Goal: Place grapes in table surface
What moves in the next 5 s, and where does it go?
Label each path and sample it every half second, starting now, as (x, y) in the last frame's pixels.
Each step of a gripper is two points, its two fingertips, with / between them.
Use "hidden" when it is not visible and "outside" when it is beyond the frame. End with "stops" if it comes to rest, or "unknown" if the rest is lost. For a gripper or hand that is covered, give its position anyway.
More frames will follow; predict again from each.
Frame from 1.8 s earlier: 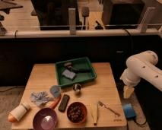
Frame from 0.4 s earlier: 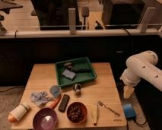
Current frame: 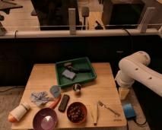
robot's right gripper: (121, 97)/(115, 78) (117, 99)/(110, 80) (111, 101)/(102, 82) (105, 102)/(95, 83) (100, 102)/(88, 85) (96, 103)/(84, 86) (92, 104)/(81, 87) (89, 105)/(77, 88) (87, 105)/(75, 87) (85, 105)/(73, 87) (84, 110)/(72, 93)

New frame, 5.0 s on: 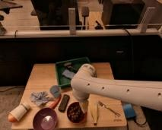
bunch of dark red grapes: (76, 114) (76, 114) (76, 114) (76, 114) (76, 114) (76, 114) (77, 113) (79, 111) (83, 103) (87, 96) (90, 90)
robot's right gripper: (84, 110)/(72, 93) (81, 113)/(72, 99) (81, 115)/(73, 100) (81, 117)/(73, 103) (81, 118)/(73, 103) (80, 118)/(72, 104) (78, 114)/(74, 107) (81, 110)/(77, 103) (82, 104)/(78, 96) (84, 93)/(81, 85) (92, 88)/(88, 78)

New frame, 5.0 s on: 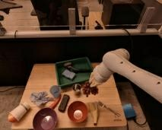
bunch of dark red grapes: (90, 90) (93, 93) (94, 95) stops
robot's right gripper: (92, 88)/(88, 78) (95, 93)/(89, 76) stops

